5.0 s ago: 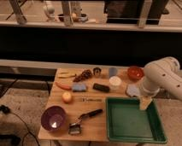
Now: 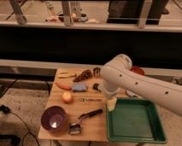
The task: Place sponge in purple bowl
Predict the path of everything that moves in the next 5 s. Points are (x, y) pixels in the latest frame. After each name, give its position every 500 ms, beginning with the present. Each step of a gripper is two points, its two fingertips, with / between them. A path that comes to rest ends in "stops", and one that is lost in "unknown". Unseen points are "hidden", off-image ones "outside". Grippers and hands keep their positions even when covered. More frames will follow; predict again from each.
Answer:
robot's right gripper: (110, 109)/(99, 89) (107, 107)/(97, 87) (105, 105)/(95, 86) (103, 102)/(93, 84) (100, 100)/(91, 82) (98, 99)/(89, 81) (94, 98)/(86, 81) (89, 96)/(81, 79) (88, 94)/(81, 78) (86, 94)/(79, 79) (84, 95)/(77, 80)

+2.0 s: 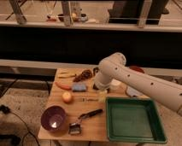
blue sponge: (79, 87) (79, 87) (79, 87) (79, 87) (79, 87) (79, 87) (79, 87) (79, 87) (79, 88) (80, 89) (82, 92)
robot's right gripper: (100, 100)/(91, 82) (98, 99)/(89, 81) (94, 98)/(86, 81) (89, 96)/(81, 79) (88, 94)/(81, 78) (86, 94)/(79, 79) (84, 95)/(77, 80) (82, 95)/(76, 81) (83, 95)/(76, 82) (81, 94)/(77, 85) (79, 90)/(79, 88)

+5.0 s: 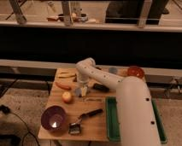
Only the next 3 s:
blue sponge: (82, 92) (82, 88) (82, 86) (83, 86) (84, 86) (85, 86) (85, 85)
robot's right gripper: (79, 90)/(79, 88) (79, 88)/(79, 87) (79, 82)/(78, 81) (77, 78)/(77, 77) (76, 78)/(76, 77) (79, 81)/(78, 80) (83, 83)/(83, 82)

